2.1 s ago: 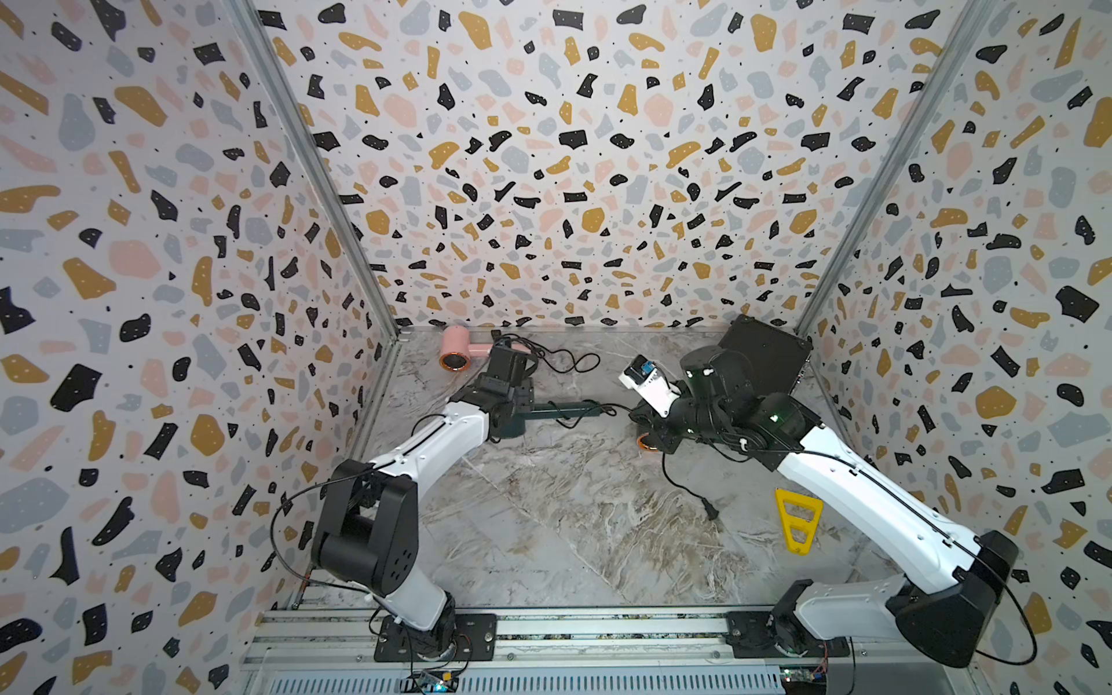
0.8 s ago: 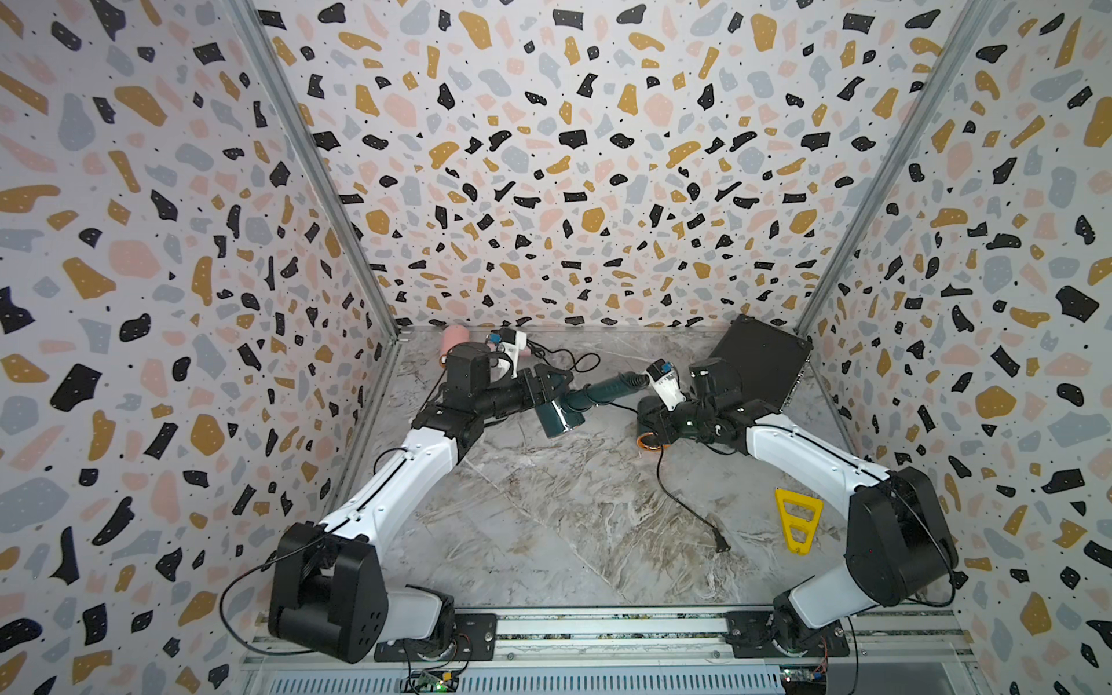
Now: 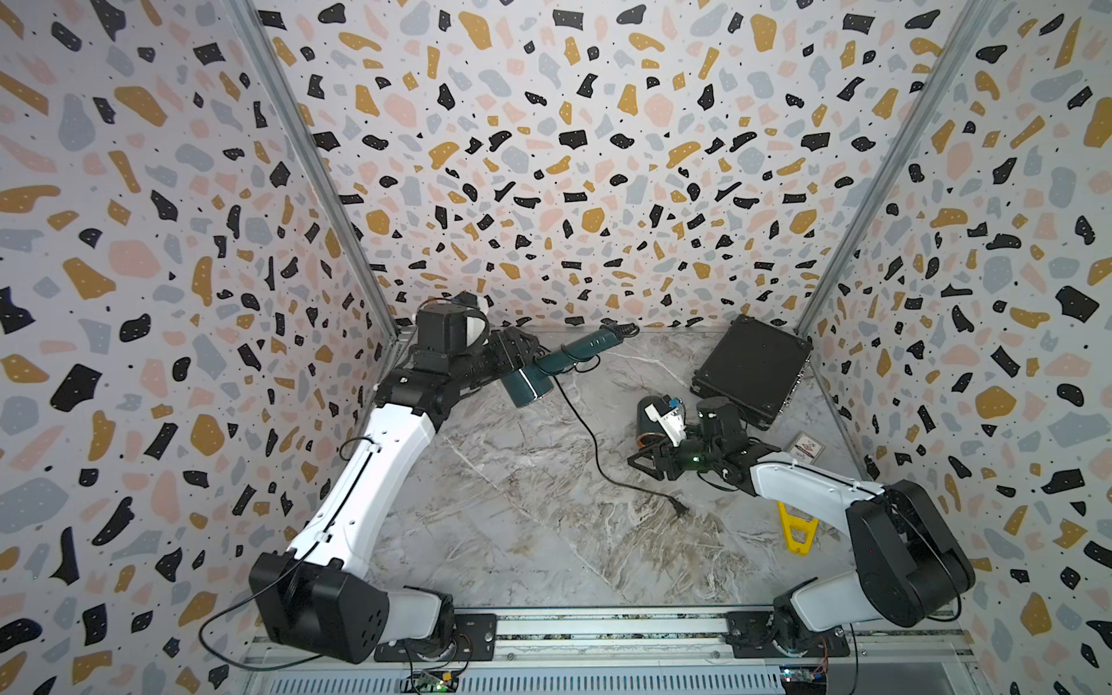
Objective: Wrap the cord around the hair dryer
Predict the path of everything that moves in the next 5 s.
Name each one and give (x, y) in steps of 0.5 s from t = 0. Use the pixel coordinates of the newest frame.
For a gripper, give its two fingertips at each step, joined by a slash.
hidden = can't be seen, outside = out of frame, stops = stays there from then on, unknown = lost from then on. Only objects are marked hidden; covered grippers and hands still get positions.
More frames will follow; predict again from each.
dark green hair dryer: (556, 363) (558, 368) (563, 368) (559, 371) (530, 387) (528, 422) (548, 442) (560, 457) (588, 473) (582, 458) (568, 436)
left gripper: (518, 372)/(540, 349) (519, 375)/(542, 352) (523, 375)/(547, 349) (518, 379)/(542, 353) (487, 401)/(509, 381) (485, 427)/(514, 417) (508, 436)/(539, 433) (516, 444)/(550, 445) (550, 458)/(582, 451) (543, 452)/(572, 439) (525, 441)/(552, 424)
right gripper: (629, 459)/(657, 480) (614, 473)/(639, 494) (594, 471)/(615, 490) (586, 465)/(604, 483) (606, 469)/(615, 476) (610, 438)/(615, 445) (585, 394)/(590, 401) (591, 365)/(596, 372) (600, 374)/(605, 381) (607, 398)/(612, 405) (614, 424)/(620, 431)

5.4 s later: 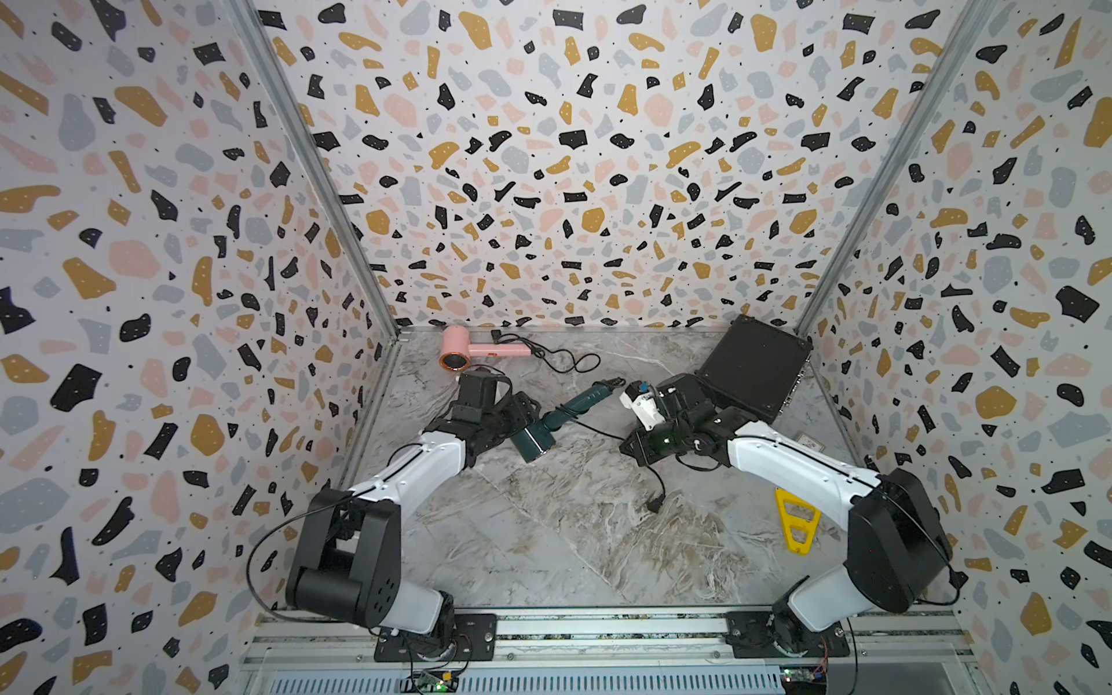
dark green hair dryer: (556, 419) (546, 432) (553, 445) (585, 479) (589, 476) (580, 482) (578, 466) (577, 446) (578, 442) (582, 436) (580, 427)
left gripper: (511, 433)/(535, 412) (501, 438)/(530, 427) (510, 442)/(543, 436) (543, 459)/(576, 454) (550, 461)/(583, 451) (537, 465)/(573, 458) (531, 446)/(571, 439) (528, 428)/(567, 419) (529, 423)/(569, 413) (529, 419)/(570, 410) (526, 413)/(564, 402)
right gripper: (620, 445)/(625, 452) (612, 442)/(618, 449) (594, 423)/(601, 430) (602, 428)/(609, 435) (611, 439)/(617, 445) (604, 449)/(608, 457) (617, 454)/(621, 472) (604, 481)/(636, 504) (592, 472)/(624, 498) (582, 467)/(610, 491) (583, 467)/(602, 483)

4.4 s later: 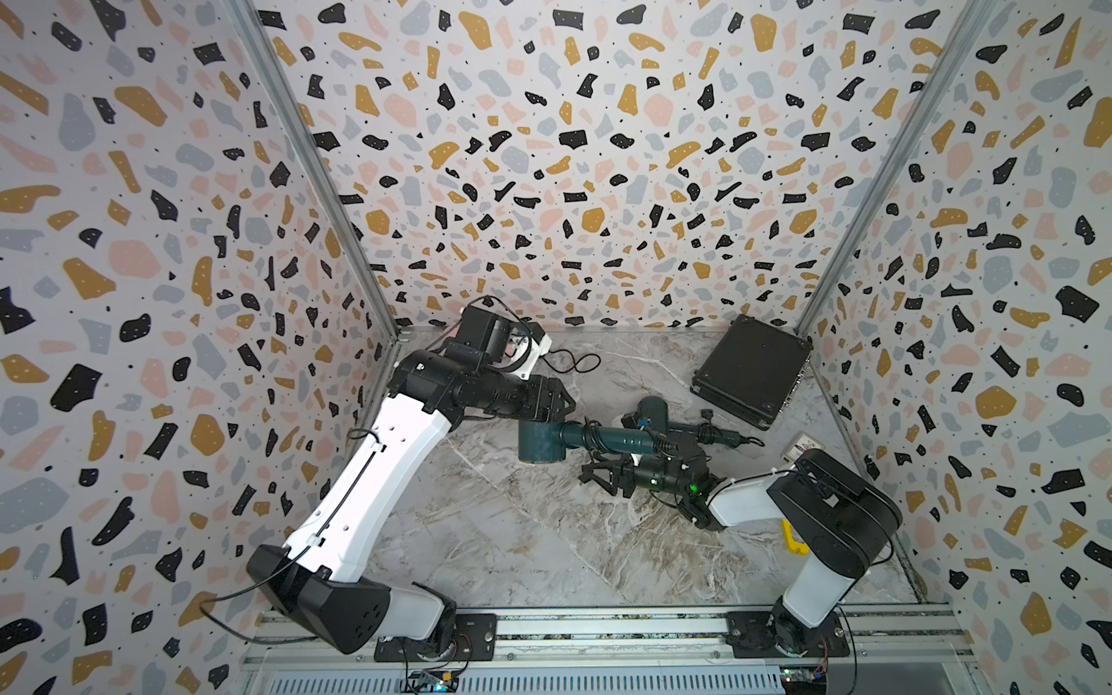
dark green hair dryer: (582, 438) (580, 427) (579, 423) (578, 418) (577, 414) (580, 414) (576, 411) (561, 411) (556, 429) (572, 454) (587, 456)
left gripper: (530, 420)/(572, 412) (526, 414)/(565, 403) (524, 411)/(561, 399) (522, 409)/(558, 395) (520, 407)/(554, 391) (525, 407)/(559, 391) (522, 408)/(555, 392) (511, 417)/(540, 400) (510, 431)/(538, 418) (528, 443)/(560, 436) (546, 448)/(573, 435)
right gripper: (582, 467)/(612, 493) (584, 467)/(603, 483) (579, 466)/(599, 484) (573, 465)/(595, 485) (568, 464)/(591, 487) (563, 447)/(584, 469) (575, 458)/(590, 473) (602, 485)/(610, 493) (611, 482)/(618, 489) (603, 449)/(610, 456) (612, 437)/(620, 445)

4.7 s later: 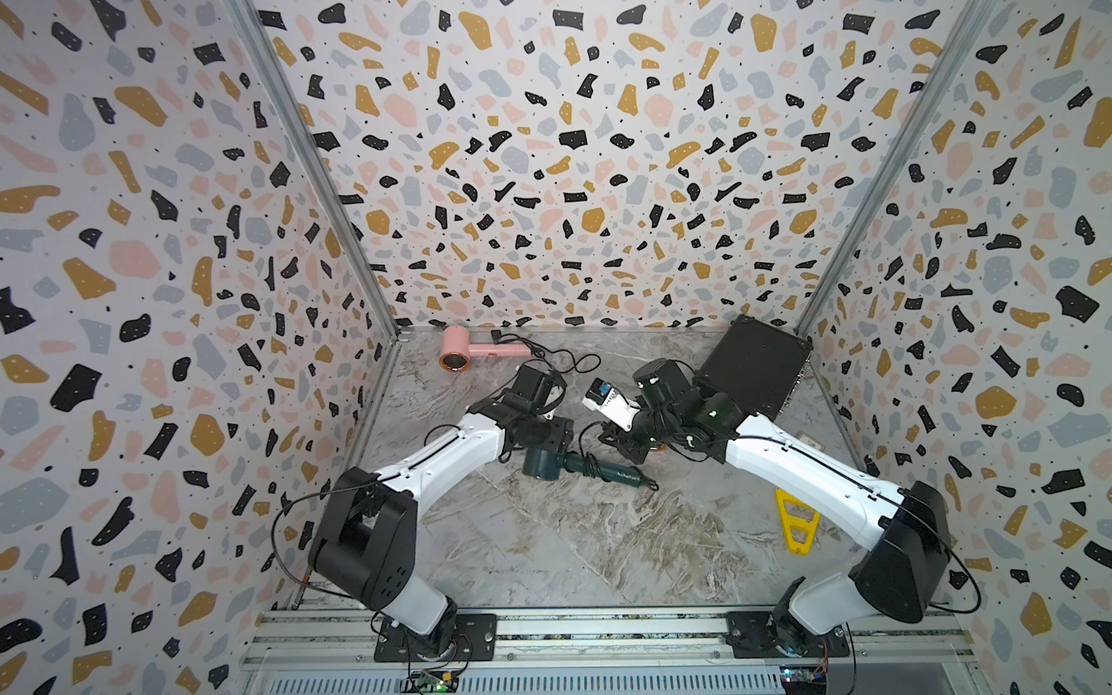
dark green hair dryer: (579, 464) (593, 450) (603, 436) (597, 427) (589, 431) (580, 436) (569, 443) (568, 449) (581, 454) (617, 466) (653, 478)
left gripper: (535, 448)/(568, 443) (553, 447)/(576, 430) (566, 444)/(580, 416) (559, 442)/(574, 412) (553, 450)/(569, 420) (541, 458)/(561, 432) (527, 455)/(553, 439) (529, 447)/(560, 442) (545, 442)/(579, 444) (578, 450)/(615, 451) (613, 461)/(651, 463)
right gripper: (599, 436)/(606, 443) (621, 437)/(629, 446) (632, 436)/(641, 446) (611, 438)/(620, 447) (603, 447)/(612, 453) (599, 452)/(608, 456) (596, 458)/(605, 461) (599, 465)/(608, 473) (612, 464)/(618, 482) (656, 473)/(658, 493) (698, 487)/(699, 508)

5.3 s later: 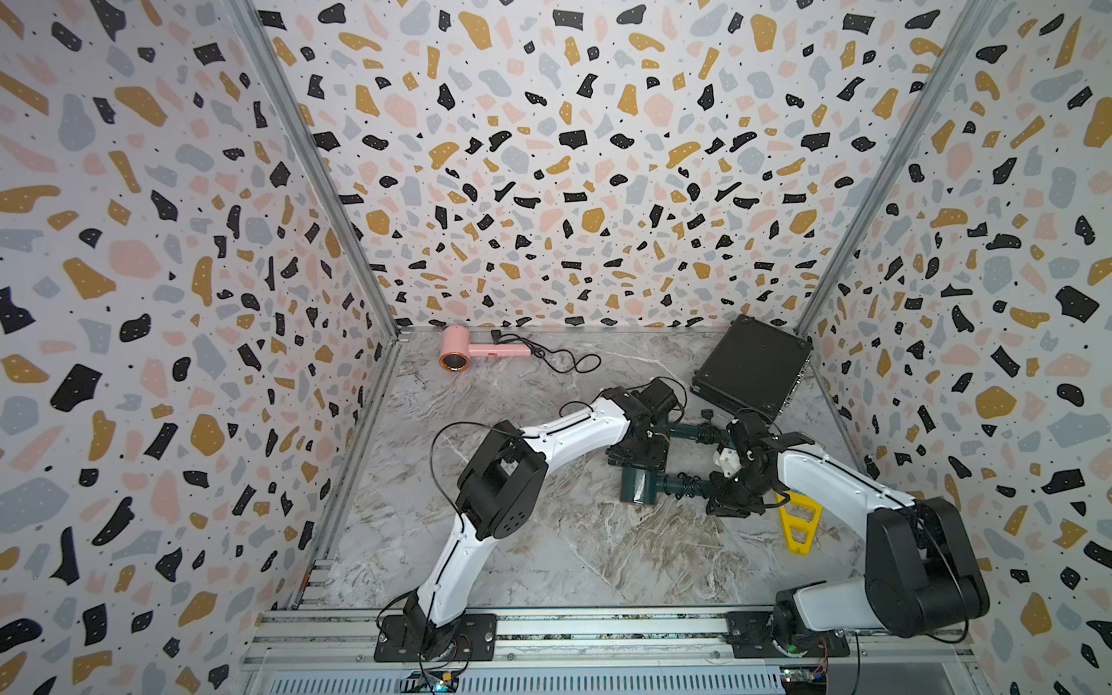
dark green hair dryer: (662, 483) (680, 491) (684, 492) (685, 490) (686, 486) (687, 482) stops
left gripper: (622, 466)/(660, 467) (637, 478)/(682, 475) (648, 465)/(688, 470) (640, 464)/(669, 463) (616, 478)/(629, 456) (600, 471)/(609, 443) (587, 456)/(595, 428) (555, 423)/(560, 394) (489, 369)/(489, 344) (473, 354)/(477, 332) (442, 353)/(470, 348)
right gripper: (709, 492)/(709, 513) (712, 484)/(714, 506) (716, 483)/(716, 506) (706, 486)/(706, 508) (684, 490)/(685, 512) (671, 482)/(674, 503) (661, 469)/(666, 490) (659, 443)/(666, 463) (670, 449)/(678, 475) (674, 460)/(684, 487) (678, 470)/(687, 498)

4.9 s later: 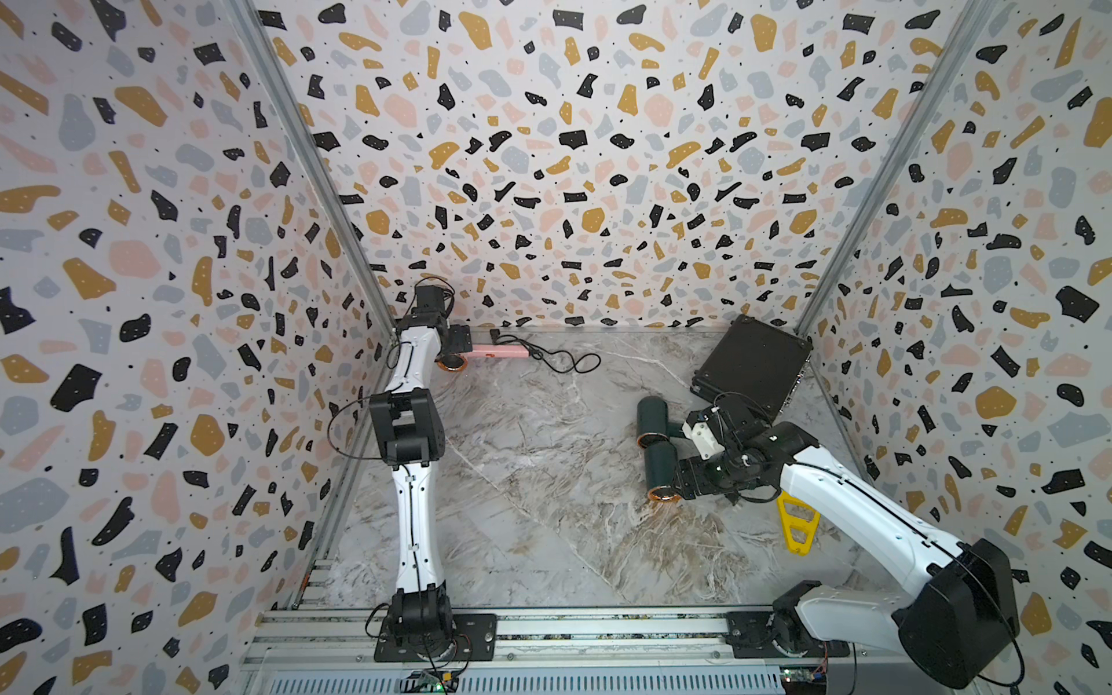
pink hair dryer: (476, 349) (479, 348) (482, 353) (487, 396) (495, 429) (495, 429) (495, 431) (495, 432) (498, 434) (508, 432) (512, 433)
left gripper: (441, 353)/(469, 348) (444, 354)/(471, 348) (447, 360)/(473, 354) (448, 398)/(477, 392) (454, 425)/(487, 418) (459, 402)/(490, 393) (457, 416)/(491, 411) (456, 420)/(491, 416) (460, 418)/(495, 415) (470, 410)/(506, 412) (475, 411)/(512, 416)
right gripper: (678, 469)/(686, 497) (678, 473)/(687, 501) (677, 476)/(688, 504) (673, 476)/(684, 503) (670, 476)/(680, 502) (665, 476)/(674, 504) (665, 476)/(674, 504) (665, 476)/(674, 504) (661, 460)/(674, 484) (615, 440)/(633, 453) (584, 437)/(600, 450)

